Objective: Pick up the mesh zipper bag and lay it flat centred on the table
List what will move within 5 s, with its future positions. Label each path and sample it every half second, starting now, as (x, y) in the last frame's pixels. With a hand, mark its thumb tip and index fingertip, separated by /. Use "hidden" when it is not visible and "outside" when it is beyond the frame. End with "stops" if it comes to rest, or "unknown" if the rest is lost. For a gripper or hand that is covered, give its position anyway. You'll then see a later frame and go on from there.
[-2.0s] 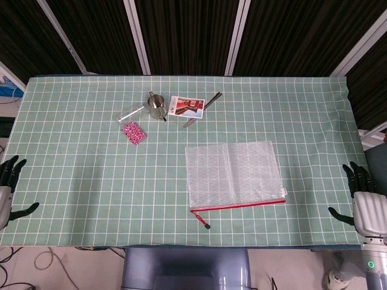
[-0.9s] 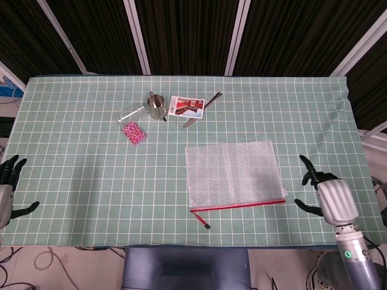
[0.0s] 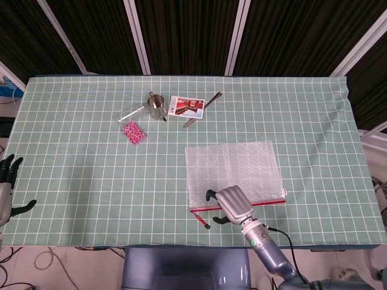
mesh zipper bag with red zip: (233, 175) (233, 175) (233, 175) (233, 175) (233, 175) (233, 175) (233, 175) (233, 175) (233, 169) (222, 168) (218, 168)
left robot hand: (36, 201)/(22, 158) (37, 201)/(23, 158) (37, 201)/(24, 158) (38, 201)/(24, 158) (38, 201)/(24, 158) (38, 201)/(24, 158) (38, 201)/(24, 158) (39, 198)/(25, 155) (61, 182)/(56, 138) (115, 162)/(124, 127) (154, 168)/(166, 148)
right robot hand: (213, 218)/(207, 200) (203, 225)/(200, 209) (200, 224)/(198, 211) (200, 224)/(200, 213) (202, 223)/(202, 215) (204, 221)/(204, 216) (205, 221)/(204, 216) (202, 211)/(201, 207) (194, 189)/(193, 185) (182, 176)/(181, 172) (177, 175)/(176, 171)

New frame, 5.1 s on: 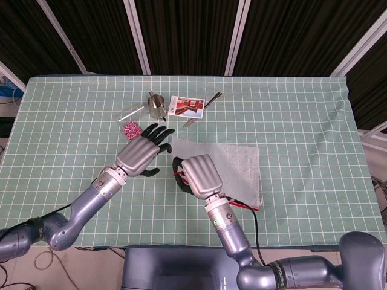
mesh zipper bag with red zip: (218, 169) (218, 169) (218, 169) (218, 169) (219, 168) (219, 165) (213, 158) (204, 148) (192, 141) (193, 137) (191, 138)
left robot hand: (159, 170)/(171, 151) (171, 177)/(181, 161) (175, 175)/(183, 163) (178, 174)/(184, 165) (180, 171)/(184, 165) (183, 165)/(185, 161) (185, 158)/(187, 155) (184, 146)/(186, 142) (163, 129)/(164, 126) (142, 128)/(143, 124) (132, 128)/(134, 125)
right robot hand: (177, 175)/(175, 172) (179, 176)/(177, 172) (180, 176)/(179, 172) (181, 176)/(180, 172) (185, 175)/(184, 171) (195, 174)/(194, 170) (202, 173)/(200, 170) (207, 173)/(206, 170) (228, 161)/(228, 157) (251, 148)/(251, 145) (264, 142)/(264, 138)

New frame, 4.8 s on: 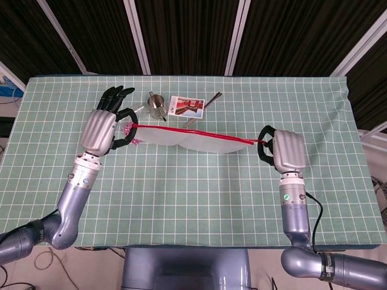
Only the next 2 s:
mesh zipper bag with red zip: (192, 138) (190, 137) (193, 150) (198, 180) (200, 192)
left robot hand: (134, 127)/(136, 124) (129, 129)/(131, 126) (132, 144)/(133, 113) (103, 161)/(101, 123) (60, 189)/(54, 146)
right robot hand: (260, 144)/(260, 140) (270, 139)/(271, 135) (272, 146)/(274, 125) (280, 164)/(290, 125) (300, 189)/(311, 144)

